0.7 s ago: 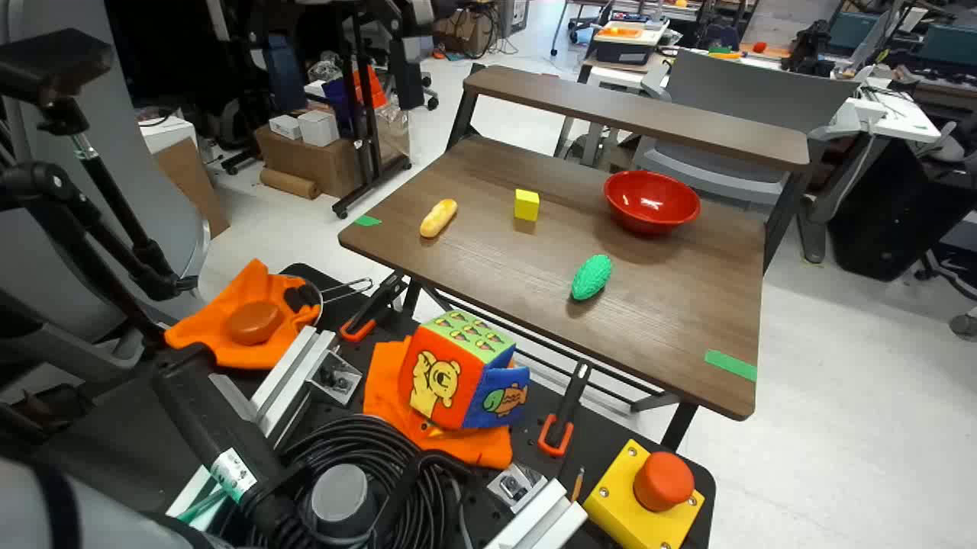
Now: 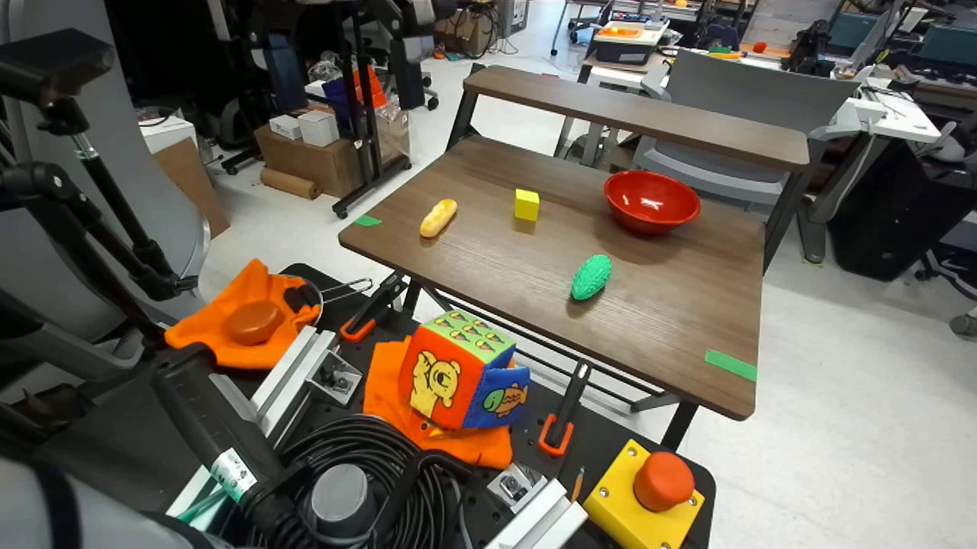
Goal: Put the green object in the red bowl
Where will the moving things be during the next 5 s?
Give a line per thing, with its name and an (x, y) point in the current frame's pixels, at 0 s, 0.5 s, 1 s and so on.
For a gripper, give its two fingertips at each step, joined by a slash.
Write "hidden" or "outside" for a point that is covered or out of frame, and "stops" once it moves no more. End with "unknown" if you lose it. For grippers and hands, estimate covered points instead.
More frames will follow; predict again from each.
green bumpy toy vegetable: (591, 278) (591, 278) (591, 278) (591, 278) (591, 278) (586, 277) (592, 250) (612, 203) (632, 155) (641, 149) (642, 172)
robot gripper: outside outside outside (572, 231)/(637, 257) (568, 251)/(628, 274) (554, 264)/(608, 283) (562, 244)/(609, 260) (587, 197)/(629, 212) (613, 151)/(649, 164) (625, 146)/(657, 158) (628, 168)/(659, 179)

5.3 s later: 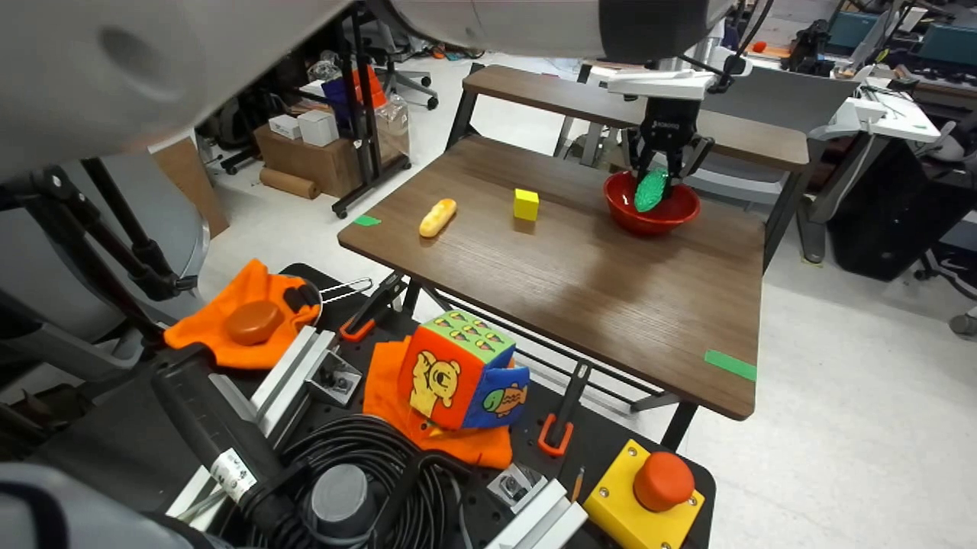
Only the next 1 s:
green bumpy toy vegetable: (650, 189) (647, 217) (640, 217)
robot gripper: (638, 183)/(667, 194) (634, 208)/(665, 219) (620, 200)/(676, 209)

